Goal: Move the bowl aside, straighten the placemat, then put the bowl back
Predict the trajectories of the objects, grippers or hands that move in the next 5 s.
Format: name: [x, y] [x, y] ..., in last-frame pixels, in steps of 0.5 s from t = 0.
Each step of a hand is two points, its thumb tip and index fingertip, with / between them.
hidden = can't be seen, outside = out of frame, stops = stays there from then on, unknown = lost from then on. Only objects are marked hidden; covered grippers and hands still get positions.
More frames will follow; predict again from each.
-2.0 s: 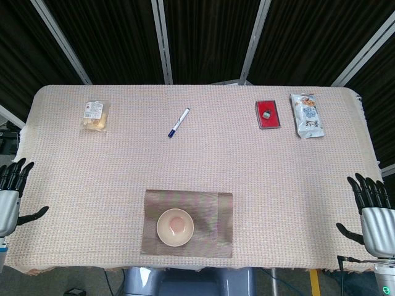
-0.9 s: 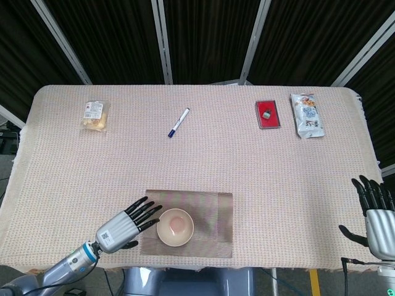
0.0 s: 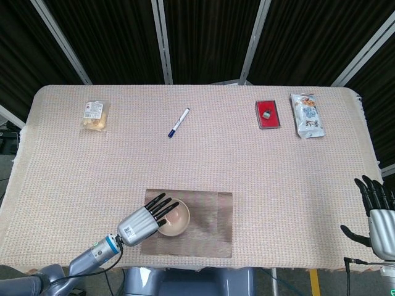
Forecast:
beige bowl: [171, 217] [146, 175] [102, 150] [93, 157] stops
left robot hand: [160, 229]/[165, 221] [137, 192]/[140, 182] [104, 167]/[104, 154] [94, 172]/[96, 141] [126, 224]/[138, 202] [138, 247]/[152, 229] [141, 253]/[154, 236] [141, 254]/[154, 237] [145, 251]/[156, 238] [146, 246]/[154, 239] [146, 245]/[150, 241]
right robot hand: [341, 226]/[355, 179] [340, 226]/[353, 179] [338, 227]/[350, 180] [336, 228]/[347, 181] [336, 228]/[347, 181] [338, 227]/[349, 181] stops

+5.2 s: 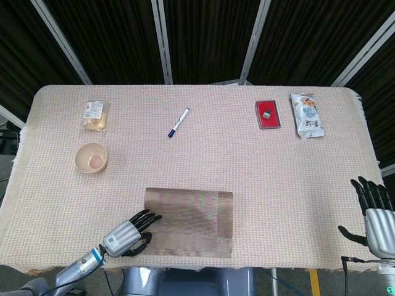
brown placemat: [188, 223] [188, 223] [187, 221] [185, 213] [186, 198] [186, 194] stops
left robot hand: [146, 244]/[148, 242] [147, 240]/[148, 238] [152, 209]/[153, 206] [153, 155]/[154, 152] [146, 139]/[140, 115] [104, 160]/[93, 122] [63, 186]/[50, 140] [54, 206]/[44, 160] [50, 202]/[40, 156] stops
right robot hand: [339, 226]/[351, 180] [338, 226]/[351, 180] [339, 225]/[351, 179] [342, 222]/[356, 177] [343, 222]/[357, 177] [336, 225]/[347, 179] [321, 231]/[324, 185] [278, 247]/[259, 206] [245, 257]/[218, 231] [237, 257]/[211, 235] [235, 255]/[209, 233]

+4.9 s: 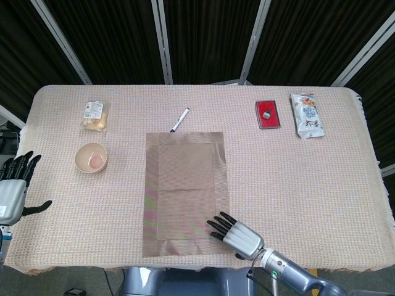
brown placemat: [186, 194] [186, 194] [185, 194] [185, 194] [185, 194] [187, 196] [193, 200] [208, 201] [216, 191] [215, 180] [214, 175]
right robot hand: [236, 255]/[210, 234] [230, 254]/[205, 232] [227, 255]/[203, 234] [229, 257]/[205, 236] [222, 253]/[201, 233] [218, 248]/[203, 233] [227, 242]/[217, 233] [254, 226]/[247, 221] [261, 200]/[256, 196] [257, 183]/[245, 170] [262, 177]/[241, 152]

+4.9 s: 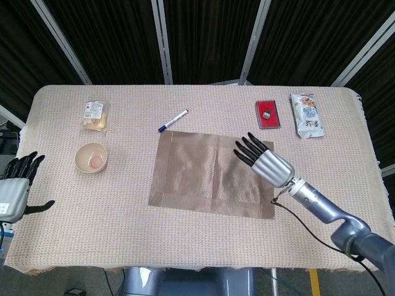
brown placemat: [214, 175] [214, 175] [214, 175] [214, 175] [214, 175] [214, 175] [212, 176] [205, 184] [193, 198] [183, 204] [180, 205]
left robot hand: [54, 201]/[44, 156] [64, 207]/[61, 163] [92, 207]/[98, 173] [137, 206]/[145, 189] [148, 209]/[155, 194] [154, 205]/[159, 194] [155, 203]/[160, 197] [153, 213]/[155, 210] [146, 235]/[148, 233] [131, 233]/[134, 231] [123, 237]/[132, 226]
right robot hand: [257, 173]/[234, 150] [295, 199]/[290, 159] [313, 220]/[321, 176] [317, 222]/[328, 177] [318, 221]/[329, 176] [319, 220]/[330, 176] [319, 219]/[331, 175] [318, 220]/[330, 176] stops

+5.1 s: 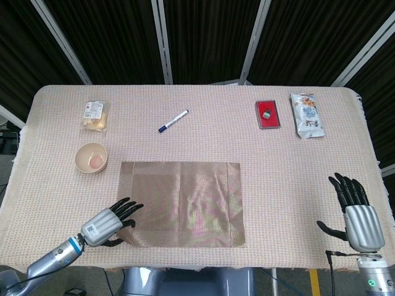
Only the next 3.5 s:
beige bowl: [91, 158] [91, 158] [91, 158] [93, 156] [92, 156] [138, 173] [169, 196] [168, 200]
left robot hand: [123, 240]/[134, 226] [99, 213]/[112, 177] [83, 186]/[86, 157] [88, 172]/[88, 164] [97, 171]/[94, 165] [137, 192]/[137, 186] [163, 212]/[167, 202] [148, 209]/[165, 174]
right robot hand: [317, 221]/[329, 177] [315, 223]/[326, 178] [315, 223]/[326, 178] [318, 221]/[329, 177] [317, 221]/[329, 177] [318, 222]/[330, 177] [322, 220]/[336, 175] [325, 218]/[339, 174]

